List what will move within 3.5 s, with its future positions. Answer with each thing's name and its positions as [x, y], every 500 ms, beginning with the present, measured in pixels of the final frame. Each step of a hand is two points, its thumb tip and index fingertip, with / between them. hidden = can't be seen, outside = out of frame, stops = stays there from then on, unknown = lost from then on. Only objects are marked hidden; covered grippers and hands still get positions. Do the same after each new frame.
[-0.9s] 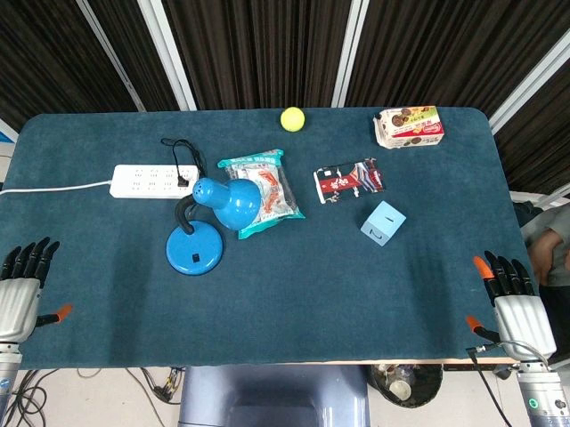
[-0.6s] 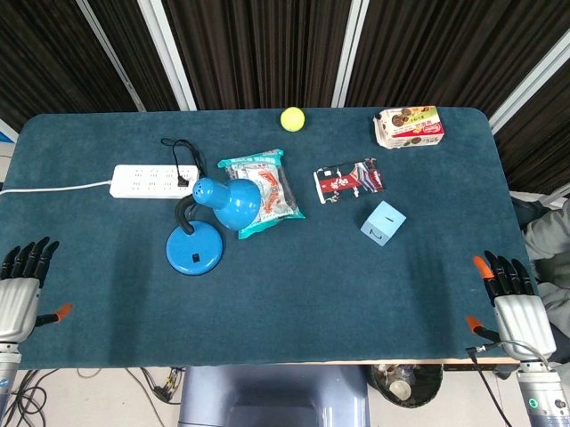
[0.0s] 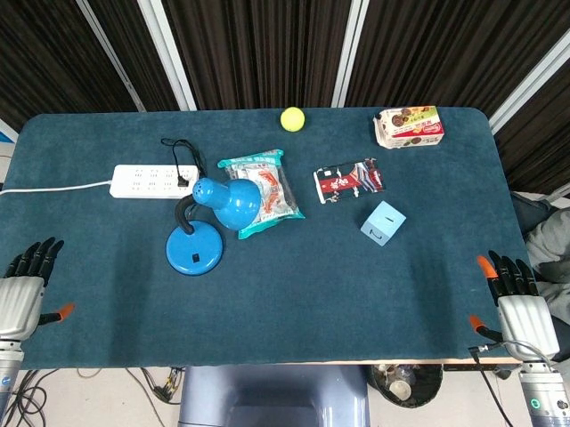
left robot hand: [73, 304]/[63, 241] [107, 284]/[117, 241] [156, 286]/[169, 248] [179, 291]/[193, 256] [184, 294]/[196, 258] [185, 295]/[197, 256] [173, 292]/[183, 247] [114, 296]/[121, 237]

